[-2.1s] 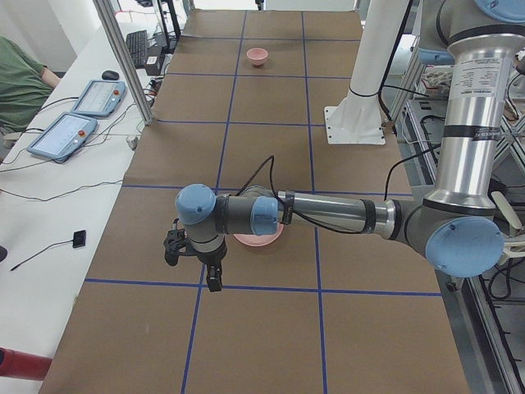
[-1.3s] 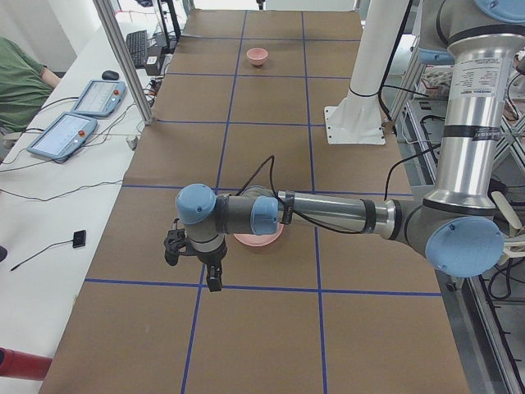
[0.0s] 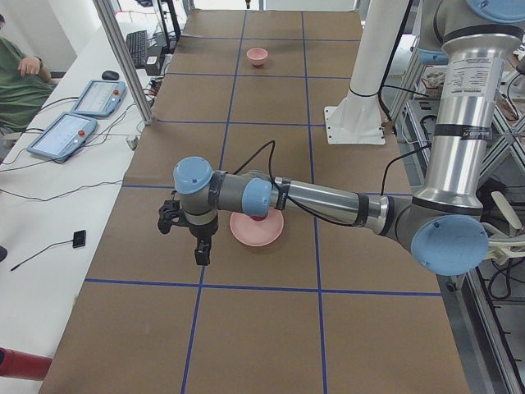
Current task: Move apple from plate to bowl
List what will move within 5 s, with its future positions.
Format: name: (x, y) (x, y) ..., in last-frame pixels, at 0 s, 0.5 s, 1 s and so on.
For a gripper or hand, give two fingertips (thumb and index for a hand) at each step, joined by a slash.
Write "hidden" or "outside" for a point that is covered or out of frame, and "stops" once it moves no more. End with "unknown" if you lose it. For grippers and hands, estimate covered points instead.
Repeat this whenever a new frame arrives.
small pink bowl: (257, 57) (257, 57) (257, 57) (257, 57) (257, 57) (255, 57) (249, 60) (239, 64) (234, 68) (232, 73) (232, 75)
hand on the left: outside outside outside outside (15, 83)/(16, 89) (15, 85)/(17, 91) (20, 87)/(22, 94) (29, 87)/(33, 94) (36, 88)/(40, 94) (40, 89)/(44, 96) (41, 89)/(46, 96)
hand on the right: (20, 67)/(22, 76) (21, 51)/(20, 52) (27, 49)/(24, 46) (36, 55)/(33, 53) (44, 61)/(42, 59) (49, 66)/(46, 64) (49, 69)/(45, 67) outside outside outside outside
robot's left gripper: (207, 263)/(212, 235) (204, 250)/(211, 225) (204, 250)/(212, 225) (204, 250)/(212, 225) (204, 250)/(212, 225) (204, 250)/(212, 225) (203, 245)/(210, 220) (212, 226)/(216, 203) (225, 217)/(226, 197) (242, 215)/(242, 196) (250, 217)/(250, 198)
robot's right gripper: (249, 10)/(250, 3) (249, 31)/(248, 25) (257, 48)/(254, 43) (258, 51)/(256, 46) (257, 55)/(255, 49) (255, 55)/(255, 54) (250, 54)/(250, 54) (240, 57)/(240, 57) (235, 66)/(235, 66) (234, 69)/(234, 69) (234, 70)/(234, 70)

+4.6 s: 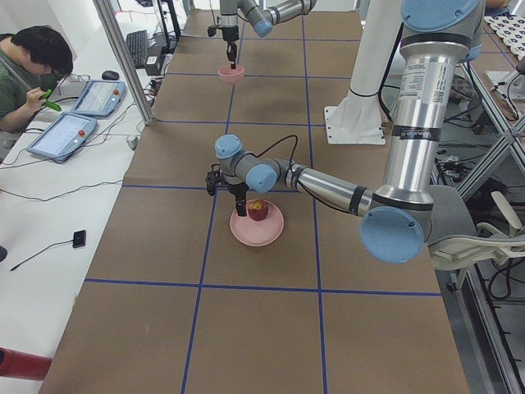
red apple: (258, 210) (258, 210) (258, 210) (259, 203) (261, 193) (256, 173) (250, 153) (248, 144) (246, 134) (244, 123) (242, 112)
small pink bowl: (231, 74) (232, 75) (232, 76) (235, 80) (237, 85) hidden hidden hidden (240, 119) stops
robot's left gripper: (244, 216)/(244, 196) (251, 217)/(251, 198) (255, 218)/(255, 199) (259, 220)/(259, 202) (263, 207)/(262, 191) (254, 172)/(253, 158) (251, 162)/(250, 149) (250, 158)/(249, 145) (252, 130)/(249, 118) (246, 110)/(243, 98) (244, 112)/(241, 101)
robot's right gripper: (234, 70)/(234, 70) (234, 70)/(235, 70) (236, 72)/(236, 72) (236, 73)/(236, 72) (238, 79)/(238, 79) (239, 98)/(239, 97) (241, 111)/(241, 110) (238, 111)/(238, 107) (228, 91)/(231, 84) (228, 71)/(230, 64) (234, 58)/(235, 50)

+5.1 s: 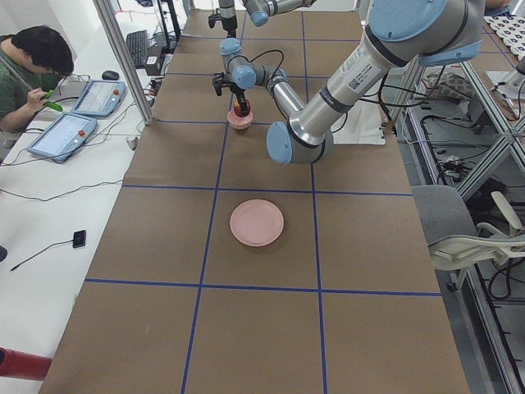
hand on the left: (42, 89)/(47, 96) (42, 89)/(47, 96) (42, 89)/(47, 96) (42, 89)/(47, 95) (42, 87)/(47, 94) (36, 81)/(41, 87) (22, 77)/(27, 83) (6, 75)/(11, 80) (12, 73)/(17, 78) (14, 70)/(19, 75) (11, 67)/(17, 72)
hand on the right: outside outside outside outside (70, 70)/(73, 70) (67, 67)/(71, 66) (45, 48)/(46, 45) (16, 23)/(12, 18) (9, 14)/(5, 9) (11, 15)/(7, 9) (24, 27)/(20, 18)
robot's left gripper: (245, 115)/(241, 104) (244, 117)/(241, 107) (243, 121)/(240, 111) (242, 120)/(239, 108) (236, 125)/(235, 110) (233, 139)/(236, 123) (209, 192)/(215, 173) (191, 252)/(203, 226) (210, 290)/(219, 261) (217, 290)/(222, 260) (218, 289)/(223, 259)
robot's right gripper: (234, 56)/(235, 48) (232, 51)/(234, 43) (231, 47)/(233, 39) (232, 42)/(233, 34) (237, 27)/(238, 19) (248, 14)/(247, 6) (253, 11)/(252, 3) (251, 8)/outside (253, 8)/(253, 0) stops

